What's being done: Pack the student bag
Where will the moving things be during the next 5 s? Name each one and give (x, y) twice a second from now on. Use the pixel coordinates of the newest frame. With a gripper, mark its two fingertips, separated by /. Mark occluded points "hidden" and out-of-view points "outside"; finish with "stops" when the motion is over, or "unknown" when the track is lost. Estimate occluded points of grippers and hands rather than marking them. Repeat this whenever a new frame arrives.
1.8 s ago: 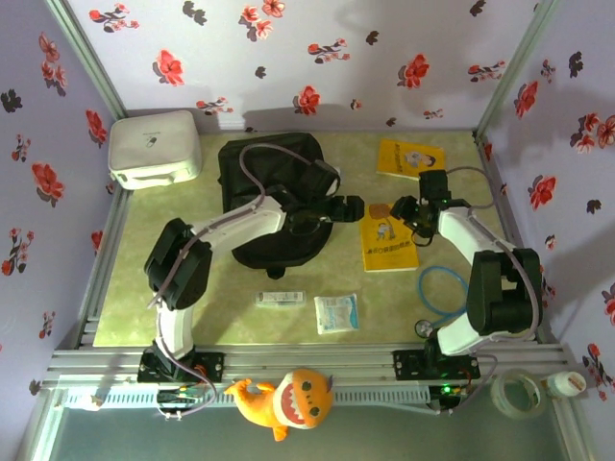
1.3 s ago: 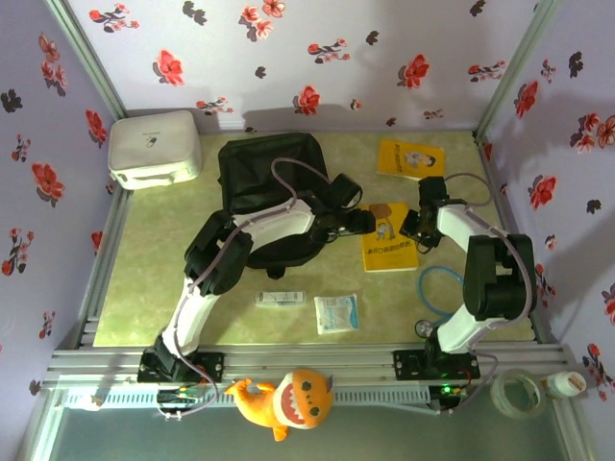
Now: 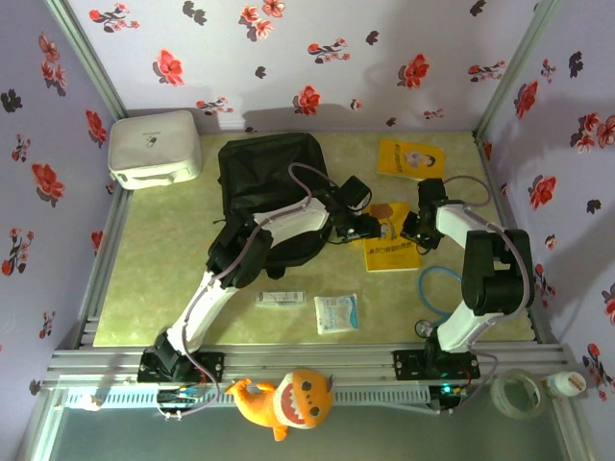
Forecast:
yellow book with brown cartoon: (389, 236) (391, 235) (392, 232) (393, 228) (384, 223) (345, 189) (315, 160) (309, 153) (311, 156) (337, 165) (373, 177)
robot's left gripper: (362, 239)/(376, 236) (366, 238)/(377, 235) (377, 227)/(384, 225) (379, 228)/(386, 225) (378, 228)/(381, 227) (338, 192)/(340, 190) (303, 174)/(304, 172) (305, 159)/(306, 157) (306, 163)/(307, 161) (284, 175)/(299, 164) (259, 188)/(283, 196)
robot's right gripper: (407, 236)/(416, 241) (408, 236)/(416, 241) (408, 233)/(416, 238) (406, 233)/(414, 238) (403, 231)/(411, 238) (390, 200)/(402, 217) (342, 181)/(346, 203) (334, 171)/(330, 188) (329, 167)/(326, 175) (355, 177)/(354, 180) (386, 187)/(386, 189)

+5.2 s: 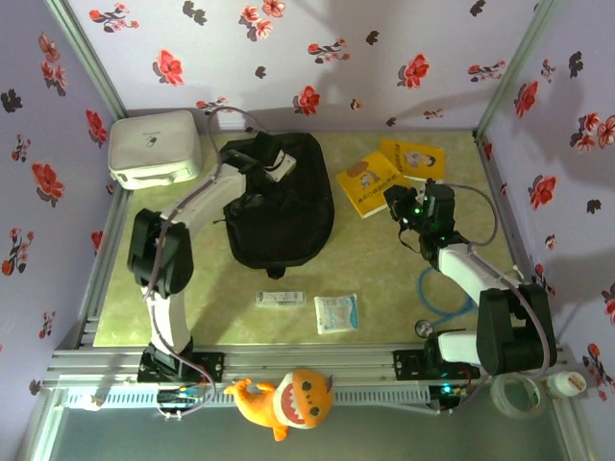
black backpack: (277, 201) (277, 201) (281, 198) (285, 195) (286, 194) (286, 194) (286, 194) (287, 194) (287, 194) (295, 190) (299, 190)
yellow book with brown cartoon: (373, 183) (375, 185) (376, 187) (378, 190) (379, 191) (379, 191) (379, 191) (383, 193) (388, 195) (380, 208) (338, 206)
robot's left gripper: (264, 188)/(284, 199) (277, 188)/(284, 194) (286, 182)/(292, 185) (289, 173)/(302, 177) (275, 192)/(289, 207) (278, 232)/(290, 248) (286, 240)/(292, 249) (288, 241)/(288, 241) (285, 208)/(285, 208) (303, 174)/(303, 174) (311, 179)/(311, 179)
robot's right gripper: (385, 191)/(386, 194) (386, 192)/(387, 195) (388, 195)/(389, 197) (389, 197)/(390, 199) (390, 198)/(391, 200) (390, 198)/(391, 200) (390, 198)/(391, 200) (392, 200)/(393, 203) (398, 203)/(400, 206) (392, 216)/(393, 219) (353, 211)/(354, 214)

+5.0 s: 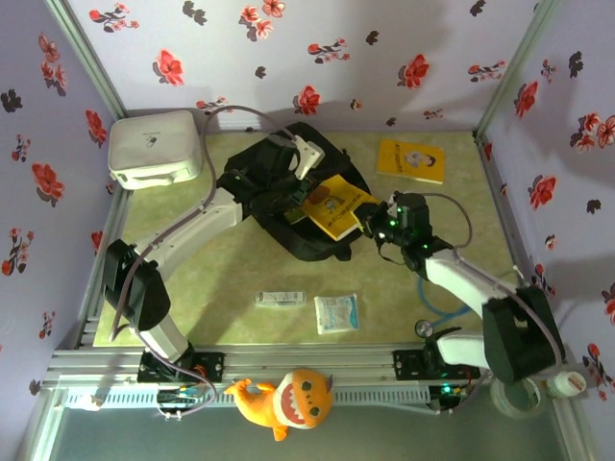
yellow book with brown cartoon: (338, 206) (315, 194) (296, 186) (296, 189) hidden hidden hidden hidden hidden hidden hidden
yellow book with cartoon boy: (411, 160) (411, 160) (411, 160) (411, 160) (411, 160) (411, 160) (411, 159) (411, 185) (411, 211) (412, 224) (414, 237)
robot's left gripper: (311, 179)/(311, 179) (312, 179)/(312, 179) (310, 178)/(311, 179) (298, 185)/(298, 185) (278, 198)/(293, 205) (254, 204)/(284, 209) (253, 203)/(284, 208) (255, 205)/(286, 208) (272, 196)/(302, 200) (334, 198)/(362, 205) (371, 225)/(394, 231)
robot's right gripper: (353, 211)/(354, 214) (328, 200)/(329, 203) (303, 185)/(306, 192) (329, 188)/(336, 201) (387, 173)/(406, 191) (383, 153)/(402, 168) (377, 148)/(393, 162) (382, 167)/(399, 180) (394, 212)/(413, 225) (403, 237)/(421, 252) (425, 243)/(437, 255)

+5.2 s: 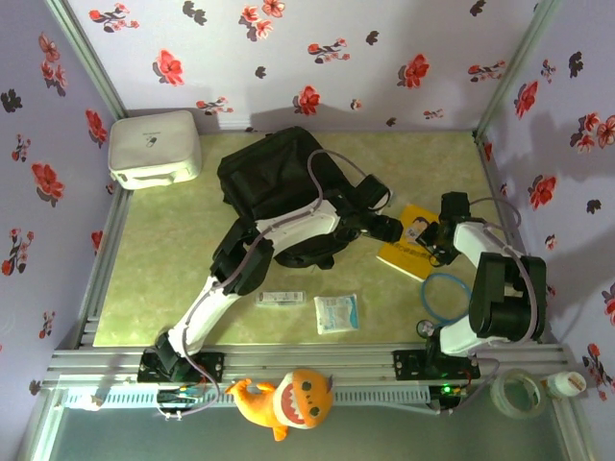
yellow book with cartoon boy: (414, 242) (410, 239) (405, 236) (401, 231) (400, 224) (394, 223) (345, 170) (305, 155) (285, 153) (280, 154) (294, 162)
robot's left gripper: (375, 229)/(396, 235) (375, 240)/(393, 244) (377, 241)/(393, 244) (375, 236)/(386, 235) (385, 227)/(391, 226) (377, 225)/(380, 224) (328, 170)/(330, 169) (285, 171)/(286, 170) (278, 168)/(279, 166) (274, 168)/(274, 166) (272, 181)/(276, 174)
robot's right gripper: (424, 243)/(435, 254) (421, 242)/(432, 253) (417, 237)/(426, 247) (413, 232)/(421, 242) (409, 231)/(416, 242) (405, 229)/(413, 241) (377, 190)/(386, 212) (323, 183)/(331, 207) (296, 171)/(297, 194) (299, 171)/(298, 182) (307, 177)/(307, 180)

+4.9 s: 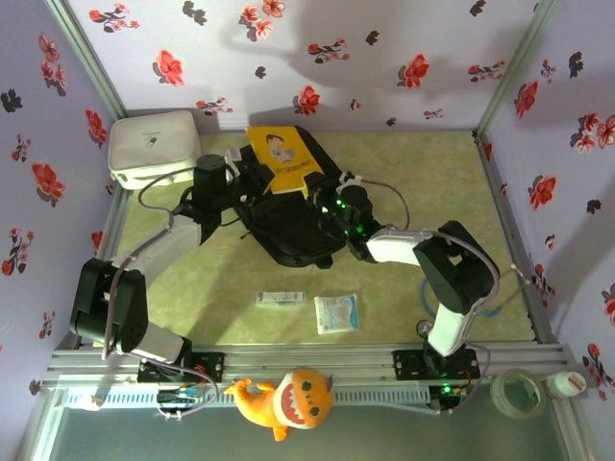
yellow book with cartoon boy: (285, 159) (327, 173) (369, 187) (392, 196) (403, 201) (409, 206) (390, 211) (365, 215) (339, 215) (320, 209) (293, 190)
robot's left gripper: (274, 175)/(276, 172) (260, 182)/(281, 177) (295, 222)/(314, 237) (328, 227)/(340, 237) (346, 227)/(354, 231) (347, 227)/(347, 227) (324, 177)/(324, 177) (323, 168)/(323, 168) (329, 162)/(329, 162) (330, 161)/(330, 161) (319, 155)/(319, 155)
robot's right gripper: (303, 175)/(303, 178) (353, 175)/(354, 177) (389, 188)/(391, 191) (408, 200)/(410, 203) (420, 208)/(422, 211) (421, 212)/(422, 215) (409, 216)/(411, 219) (373, 229)/(374, 231) (355, 221)/(357, 223) (336, 214)/(338, 216) (314, 196)/(316, 199)

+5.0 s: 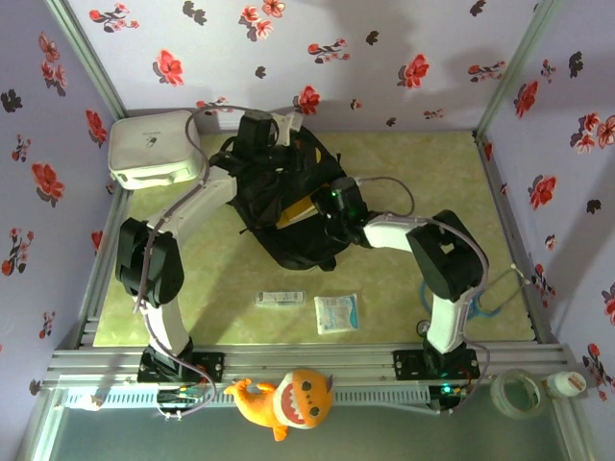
black backpack: (286, 196) (285, 194) (289, 195) (291, 195) (291, 194) (291, 193) (293, 191) (296, 187) (300, 183) stops
robot's left gripper: (319, 156)/(319, 156) (306, 149)/(306, 149) (291, 156)/(304, 149) (235, 207)/(246, 198) (237, 215)/(245, 208) (246, 210)/(248, 207) (249, 202)/(250, 202) (274, 201)/(274, 201) stops
robot's right gripper: (315, 197)/(316, 199) (310, 197)/(317, 208) (344, 188)/(355, 207) (364, 197)/(381, 216) (353, 211)/(371, 229) (343, 229)/(357, 241) (347, 213)/(351, 216) (364, 184)/(372, 188) (365, 182)/(384, 191) (313, 215)/(332, 224) (287, 216)/(303, 229)

